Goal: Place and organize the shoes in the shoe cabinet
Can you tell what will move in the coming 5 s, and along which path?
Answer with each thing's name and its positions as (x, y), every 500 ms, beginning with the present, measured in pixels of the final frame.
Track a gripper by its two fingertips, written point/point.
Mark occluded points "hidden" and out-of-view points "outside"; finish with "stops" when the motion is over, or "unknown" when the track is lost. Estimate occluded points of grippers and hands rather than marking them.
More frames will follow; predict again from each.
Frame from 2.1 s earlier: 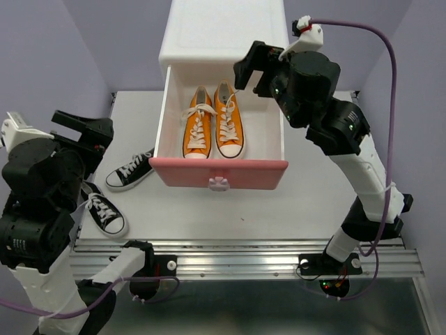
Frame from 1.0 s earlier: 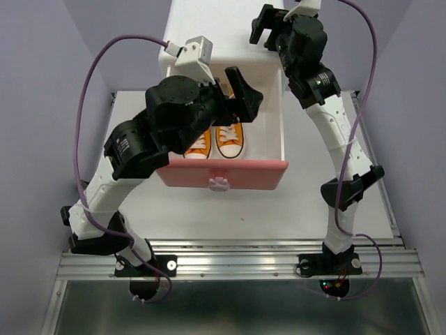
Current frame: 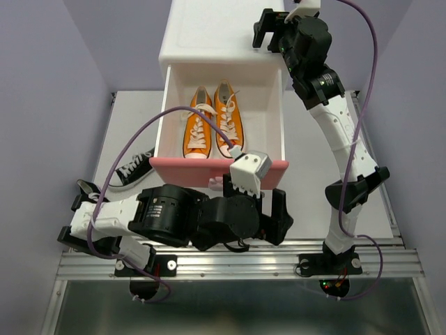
dark pink drawer: (220, 128) (217, 128) (211, 121) (224, 116) (231, 107) (226, 91) (226, 84) stops
orange sneaker: (198, 124) (197, 122) (192, 108) (201, 102) (204, 90) (200, 73) hidden hidden hidden hidden hidden
orange sneaker: (229, 121) (227, 119) (222, 108) (232, 100) (234, 87) (231, 72) hidden hidden hidden hidden hidden
robot's left gripper: (260, 207)/(293, 221) (217, 211)/(247, 211) (209, 177)/(239, 171) (228, 169)/(258, 168) (260, 148)/(290, 144) (243, 113)/(269, 103) (226, 106)/(251, 97) (230, 104)/(255, 92) (225, 126)/(251, 119) (208, 146)/(232, 141) (211, 141)/(234, 138)

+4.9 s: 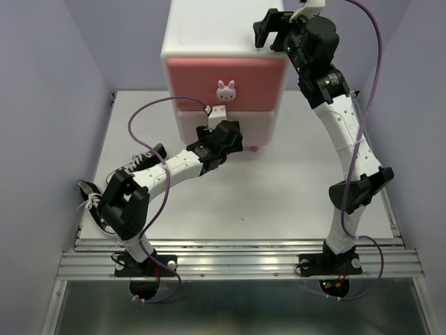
light pink drawer: (225, 129) (225, 129) (226, 140) (226, 163) stops
robot's left gripper: (210, 142)/(234, 139) (216, 136)/(232, 135) (218, 165)/(235, 163) (218, 217)/(235, 214) (223, 234)/(250, 230) (235, 157)/(263, 146) (153, 94)/(178, 77) (115, 129)/(139, 119) (120, 149)/(144, 145) (94, 174)/(116, 158) (90, 199)/(105, 178)
robot's right gripper: (250, 29)/(278, 27) (250, 29)/(278, 27) (250, 31)/(276, 29) (249, 31)/(275, 29) (247, 32)/(274, 29) (249, 30)/(275, 28) (251, 23)/(278, 24) (279, 6)/(306, 14) (322, 16)/(347, 31) (300, 57)/(324, 69) (295, 61)/(318, 73)

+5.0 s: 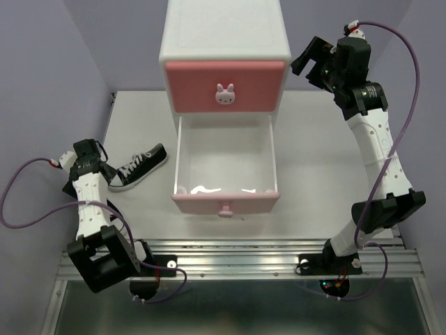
black sneaker: (102, 209) (102, 209) (105, 189) (108, 157) (132, 125) (201, 130) (207, 152) (207, 159) (203, 161) (201, 163) (202, 165)
robot's left gripper: (92, 202)/(107, 181) (92, 212)/(102, 191) (93, 208)/(98, 198) (97, 171)/(97, 170) (122, 118)/(122, 117) (199, 124)/(200, 124) (206, 150)/(207, 149) (206, 157)/(208, 157) (203, 161)/(205, 160) (200, 160)/(202, 159) (196, 157)/(213, 156)
robot's right gripper: (295, 61)/(317, 73) (293, 59)/(315, 72) (292, 61)/(314, 74) (295, 62)/(316, 76) (295, 67)/(316, 81) (300, 70)/(322, 83) (302, 71)/(324, 84) (300, 75)/(322, 87) stops

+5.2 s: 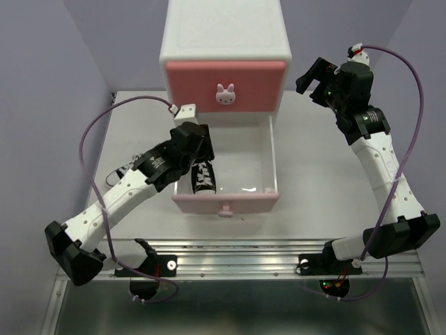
black sneaker: (137, 168) hidden (137, 168) (137, 168) (137, 168) (136, 169) (135, 165) (144, 134) (167, 128) (189, 138) (209, 149)
robot's left gripper: (193, 148)/(211, 146) (152, 147)/(178, 135) (107, 153)/(132, 143) (118, 159)/(139, 152) (117, 157)/(138, 147) (127, 164)/(147, 155) (132, 164)/(132, 164) (129, 123)/(129, 121) (153, 117)/(153, 116) (187, 133)/(188, 131) (199, 138)/(200, 136)
robot's right gripper: (300, 78)/(323, 89) (299, 79)/(323, 87) (296, 78)/(320, 86) (291, 75)/(315, 83) (291, 77)/(315, 84) (290, 79)/(314, 87) (292, 80)/(315, 88) (295, 79)/(318, 89) (295, 85)/(318, 95) (297, 87)/(319, 98) (298, 87)/(321, 97)

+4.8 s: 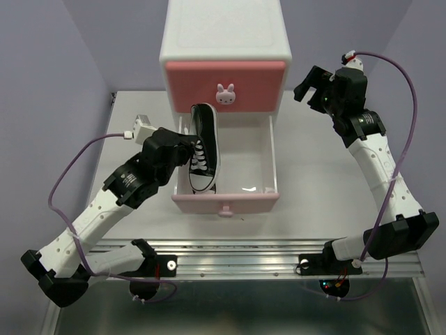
black sneaker: (204, 147) (219, 152) (230, 159) (230, 162) stops
robot's left gripper: (195, 138)/(196, 136) (205, 139)/(206, 137) (221, 153)/(222, 152) (225, 157)/(226, 155) (226, 160)/(227, 159) (220, 158)/(221, 157) (221, 157)/(223, 155) (222, 159)/(228, 154) (214, 162)/(229, 150) (209, 155)/(228, 139) (192, 152)/(215, 135)
robot's right gripper: (298, 87)/(321, 97) (299, 88)/(323, 98) (301, 91)/(325, 100) (300, 92)/(324, 102) (300, 93)/(324, 102) (299, 95)/(324, 102) (298, 96)/(323, 103) (298, 96)/(323, 102) (300, 95)/(325, 102) (306, 89)/(331, 98) (308, 80)/(335, 86)

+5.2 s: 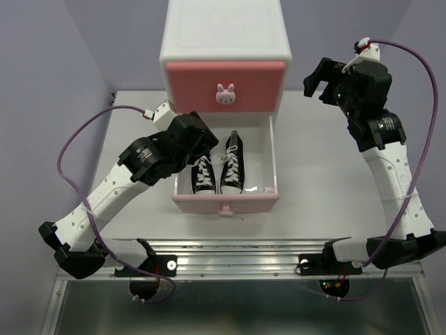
light pink drawer: (226, 165) (226, 165) (226, 165) (226, 165) (226, 165) (226, 165) (222, 163) (221, 154) (222, 139) (224, 129) (224, 130)
black sneaker: (203, 165) (203, 165) (203, 165) (203, 165) (203, 165) (203, 165) (200, 163) (200, 148) (201, 122) hidden hidden
black sneaker: (232, 163) (232, 163) (232, 163) (232, 163) (232, 163) (232, 163) (230, 162) (231, 146) (231, 121) hidden hidden
robot's left gripper: (191, 154)/(214, 137) (193, 152)/(218, 137) (228, 160)/(259, 154) (218, 217)/(248, 218) (211, 228)/(238, 224) (210, 219)/(235, 213) (226, 214)/(227, 213) (225, 186)/(226, 185) (204, 151)/(205, 150) (209, 135)/(210, 134) (176, 124)/(186, 115)
robot's right gripper: (308, 77)/(335, 83) (298, 24)/(324, 27) (236, 34)/(259, 26) (236, 38)/(261, 27) (234, 38)/(260, 27) (235, 39)/(261, 27) (235, 39)/(260, 27) (235, 39)/(261, 27) (237, 39)/(263, 27) (239, 40)/(265, 28) (244, 32)/(272, 26)

